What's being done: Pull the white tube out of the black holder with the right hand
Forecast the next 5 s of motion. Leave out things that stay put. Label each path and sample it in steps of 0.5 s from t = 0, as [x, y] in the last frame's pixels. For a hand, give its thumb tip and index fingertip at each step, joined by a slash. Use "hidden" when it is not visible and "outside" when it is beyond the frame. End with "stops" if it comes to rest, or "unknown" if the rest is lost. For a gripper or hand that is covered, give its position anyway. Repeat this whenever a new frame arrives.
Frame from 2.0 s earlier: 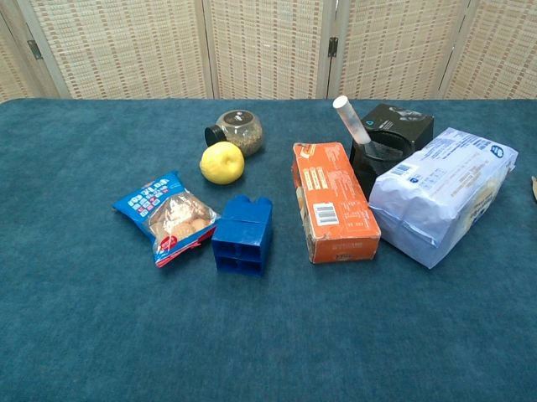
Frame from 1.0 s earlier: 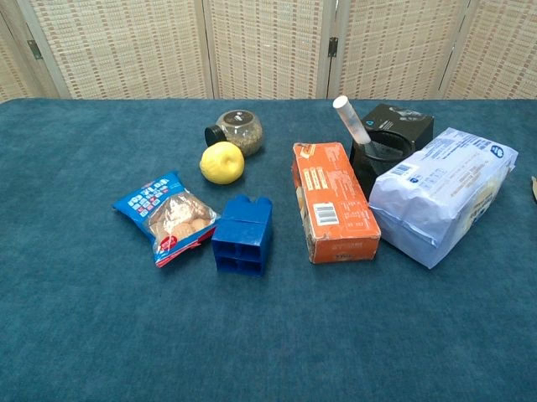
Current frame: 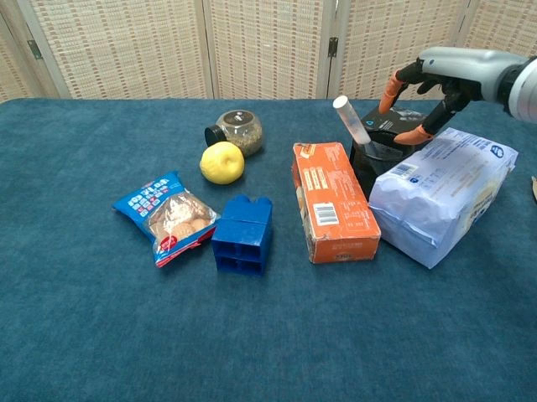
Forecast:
translucent white tube: [363, 138] [363, 138] [363, 139] [362, 137] [376, 118] [444, 67] [479, 48] [496, 23] [493, 59] [504, 24] [507, 40]
right robot hand: [396, 140]/[383, 111] [372, 143]/[362, 121] [360, 141]/[357, 121] [358, 137]/[357, 120] [378, 108]/[379, 95] [454, 54]/[454, 41] [493, 33]/[491, 21] [518, 2]/[509, 0] [499, 50]/[500, 33] [527, 8]/[518, 5] [518, 27]/[518, 13]

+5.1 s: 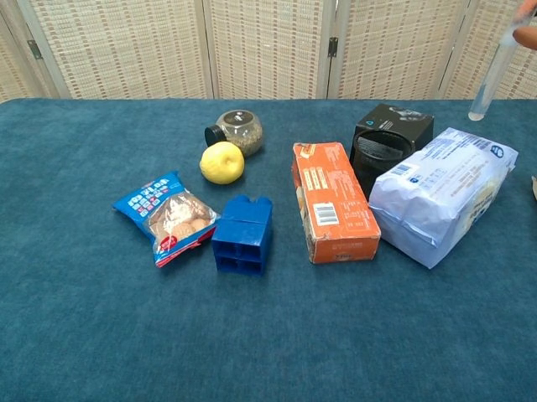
translucent white tube: [507, 45] [512, 12] [512, 42] [506, 27] [499, 30] [466, 39] [419, 60] [396, 101] [387, 128] [378, 145] [377, 148]
right robot hand: [514, 34]/[518, 16] [535, 0]/[529, 0] [521, 31]/[524, 14] [525, 13]/[521, 6] [514, 18]/[511, 7] [474, 26]/[476, 10] [425, 48]/[428, 34] [400, 90]/[403, 77] [427, 107]/[428, 68] [479, 106]/[475, 25] outside

